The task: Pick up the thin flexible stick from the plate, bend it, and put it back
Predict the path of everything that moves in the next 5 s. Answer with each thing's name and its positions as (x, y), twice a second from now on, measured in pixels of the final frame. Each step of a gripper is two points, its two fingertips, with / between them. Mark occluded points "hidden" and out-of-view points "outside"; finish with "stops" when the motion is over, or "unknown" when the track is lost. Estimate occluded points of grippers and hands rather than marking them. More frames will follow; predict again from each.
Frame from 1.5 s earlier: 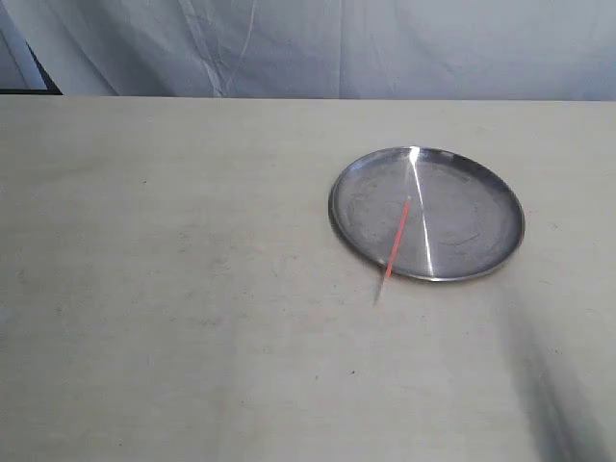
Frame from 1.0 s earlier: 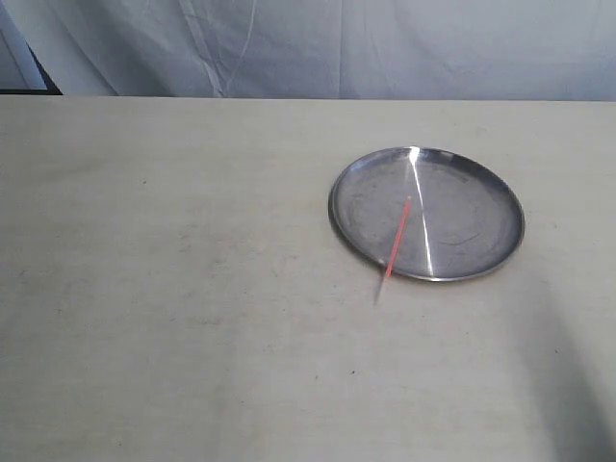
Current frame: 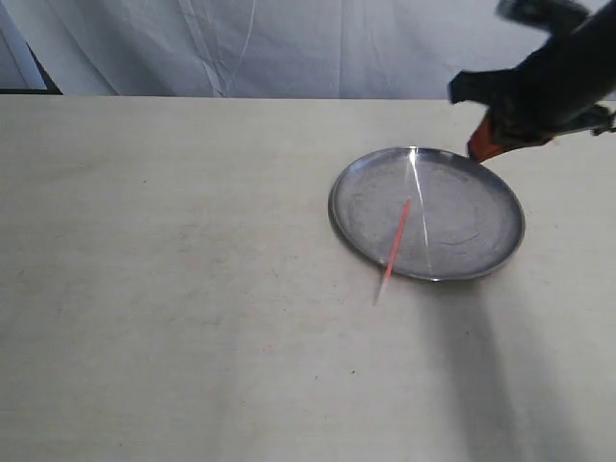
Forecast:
thin orange glow stick: (394, 250) (398, 251) (403, 252) (407, 252) (412, 199) (464, 181) (505, 251) (475, 269) (453, 273) (429, 271) (399, 281)
robot's left gripper: outside outside outside outside outside outside outside (81, 143)/(80, 139) (249, 203)/(248, 190) (356, 160)/(363, 149) (391, 230)/(425, 208)
robot's right gripper: (463, 157)/(464, 157) (377, 224)/(409, 224) (374, 247)/(414, 251) (397, 259)/(401, 259) (405, 198)/(409, 198) (458, 196)/(463, 195) (491, 275)/(496, 275) (457, 312)/(461, 311) (423, 292)/(425, 292) (398, 291)/(401, 291) (371, 289)/(373, 289)

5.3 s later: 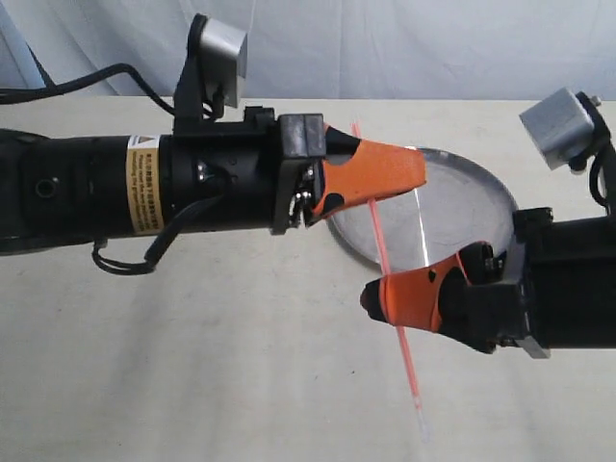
thin orange glow stick: (391, 281) (389, 264) (410, 208) (425, 216) (438, 208) (427, 201) (441, 203) (442, 203) (434, 207) (413, 222) (431, 236)
robot's left gripper: (420, 178)/(430, 171) (434, 167)/(435, 167) (455, 121)/(457, 120) (450, 143)/(452, 143) (500, 120)/(501, 119) (433, 214)/(435, 215) (490, 104)/(492, 105) (447, 164)/(449, 165) (499, 90)/(501, 91) (423, 183)/(425, 184) (463, 133)/(472, 143)
robot's right gripper: (368, 299)/(371, 298) (365, 309)/(384, 301) (372, 307)/(403, 297) (384, 326)/(384, 326) (425, 298)/(426, 298) (414, 198)/(415, 197) (412, 288)/(413, 287) (383, 260)/(384, 260) (426, 284)/(427, 283) (391, 251)/(391, 251) (423, 325)/(424, 325)

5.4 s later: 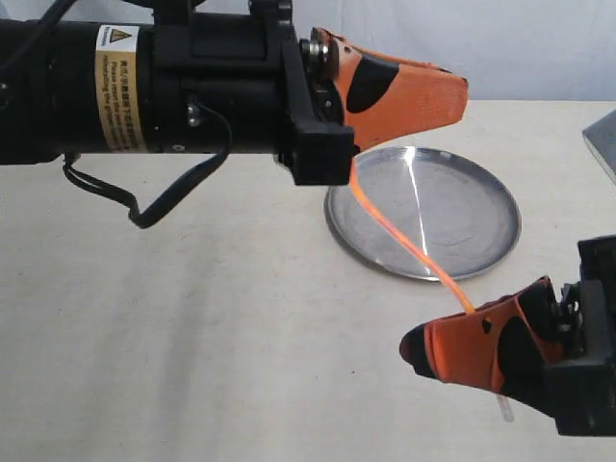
thin orange glow stick: (412, 245) (421, 236) (430, 228) (434, 220) (423, 221) (433, 219) (426, 201) (428, 190) (424, 184) (417, 190) (418, 199)
robot's left gripper: (461, 94)/(469, 99) (456, 163)/(457, 165) (476, 86)/(478, 87) (473, 161)/(475, 162) (426, 133)/(427, 134) (479, 80)/(481, 81) (416, 130)/(417, 132) (473, 42)/(475, 42) (473, 45)/(476, 46) (430, 47)/(478, 72) outside
robot's right gripper: (410, 346)/(411, 345) (461, 275)/(462, 275) (406, 324)/(407, 323) (468, 283)/(469, 282) (398, 276)/(399, 275) (450, 318)/(451, 317) (382, 241)/(383, 240) (388, 319)/(389, 318) (426, 284)/(427, 283) (456, 249)/(457, 248) (457, 263)/(458, 263)

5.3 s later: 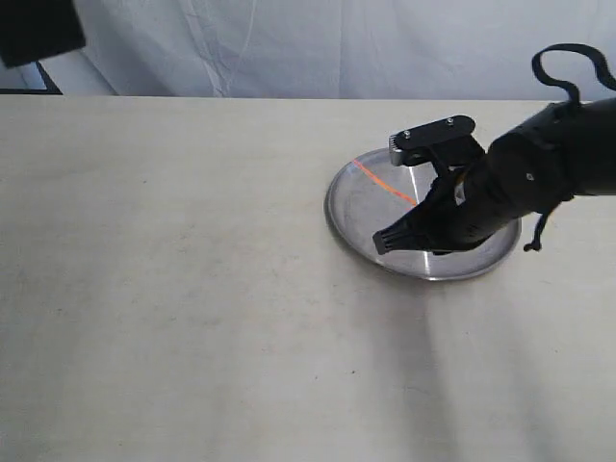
thin orange glow stick: (419, 205) (429, 209) (440, 214) (447, 217) stops
robot's left gripper: outside outside outside outside outside outside outside outside (23, 105)/(23, 104) outside outside
robot's right gripper: (422, 241)/(423, 241) (470, 211)/(474, 210) (466, 206)/(501, 197) outside outside outside outside outside stops

